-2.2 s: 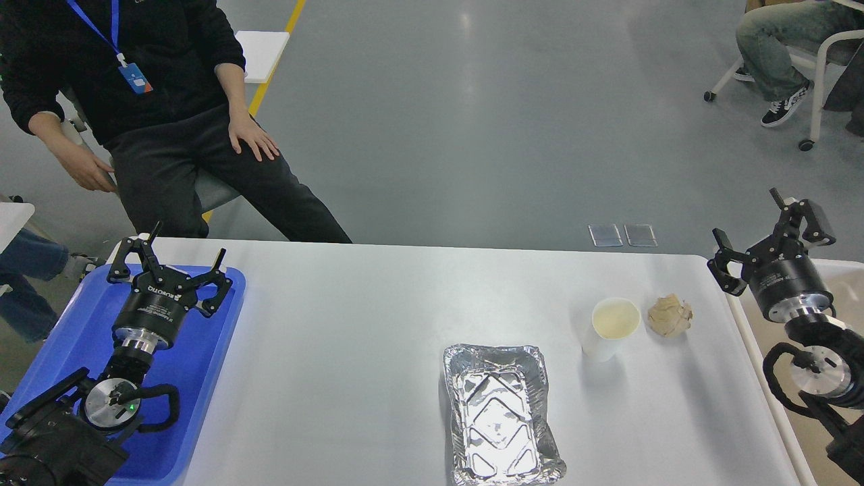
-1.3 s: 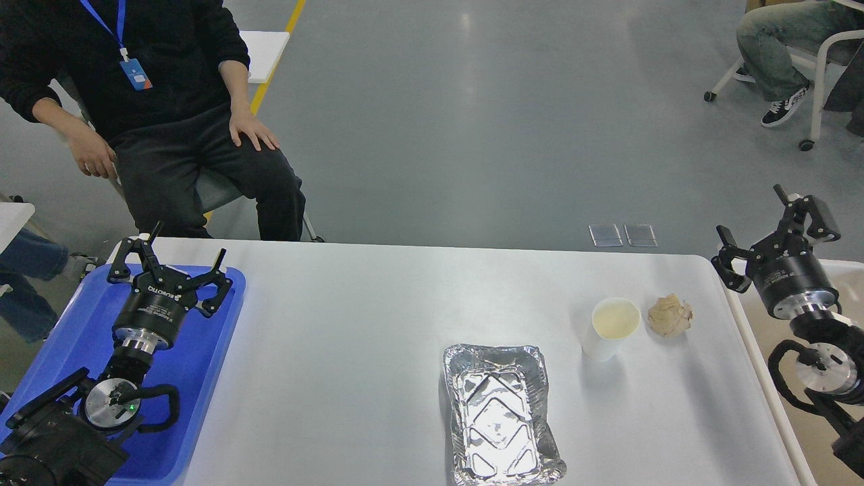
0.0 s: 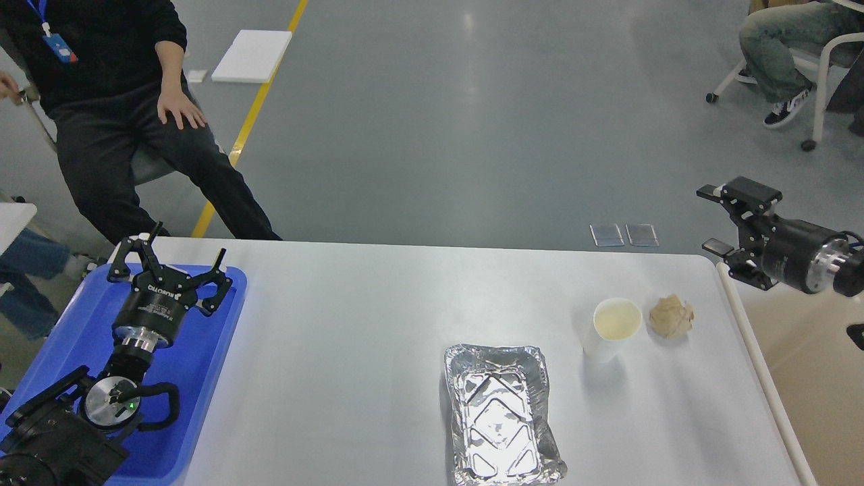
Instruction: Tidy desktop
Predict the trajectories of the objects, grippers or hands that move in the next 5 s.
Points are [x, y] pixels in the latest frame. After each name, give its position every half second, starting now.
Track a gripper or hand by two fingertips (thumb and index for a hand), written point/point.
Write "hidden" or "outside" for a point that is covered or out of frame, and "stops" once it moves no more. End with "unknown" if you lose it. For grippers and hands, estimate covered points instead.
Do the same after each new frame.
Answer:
human hand on the left: [20, 92]/[18, 104] [36, 119]/[39, 132] [34, 119]/[38, 132] [40, 112]/[45, 125] [100, 96]/[106, 106] [94, 88]/[91, 101] [89, 93]/[85, 102] [99, 75]/[92, 86] stops
human hand on the right: [163, 122]/[181, 128] [161, 116]/[180, 120] [159, 116]/[177, 120] [152, 109]/[168, 114] [162, 68]/[174, 76] [161, 68]/[171, 75] [152, 88]/[162, 97] [111, 134]/[112, 149] [109, 129]/[116, 142] [113, 126]/[122, 135] [108, 124]/[116, 132]
robot's right gripper: [701, 182]/[706, 230] [607, 227]/[647, 255] [616, 239]/[676, 235] [629, 222]/[691, 214] [597, 255]/[652, 262] [573, 279]/[623, 295] [563, 295]/[611, 300] [586, 296]/[635, 297] [599, 304]/[645, 304] [608, 315]/[627, 314] [618, 313]/[618, 313]

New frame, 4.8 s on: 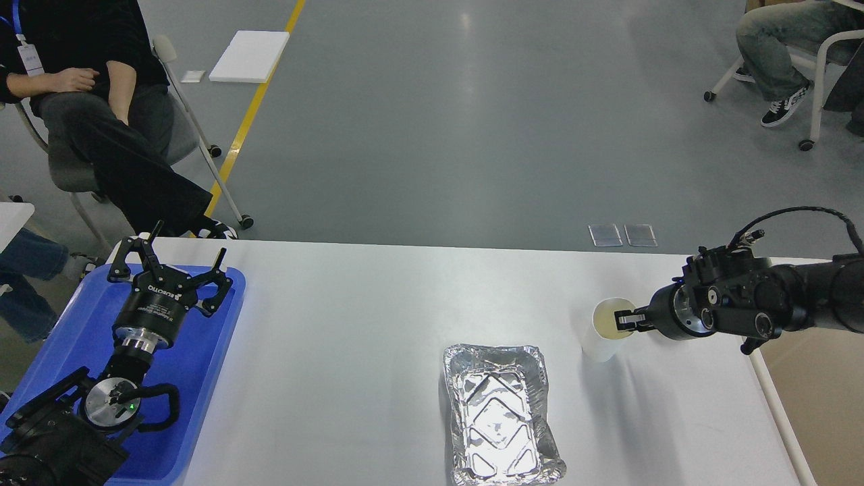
white paper cup: [610, 329] [610, 315] [610, 295] [626, 253] [657, 206] [691, 199] [786, 212] [840, 261] [852, 327] [843, 366] [845, 367]
robot's right gripper: [618, 314]/[618, 314] [618, 310]/[618, 310] [614, 274]/[614, 274] [630, 225]/[630, 225] [655, 173]/[655, 173] [694, 167]/[694, 167] [800, 185]/[800, 185] outside outside [863, 354]/[863, 354] outside

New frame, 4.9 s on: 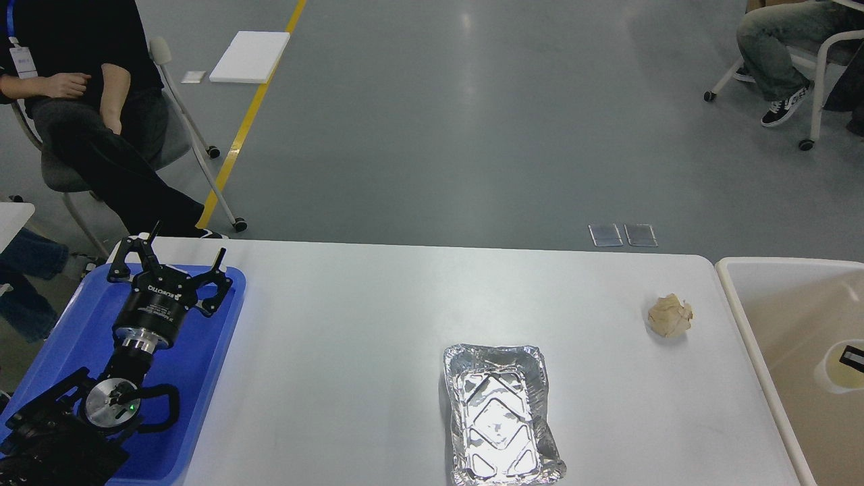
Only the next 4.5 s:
robot's right gripper: outside [861, 341]/outside [862, 341]/outside [843, 313]/outside [801, 248]/[863, 271] [724, 204]/[781, 221] [649, 217]/[709, 230] [608, 247]/[671, 253] [578, 251]/[642, 254] unknown

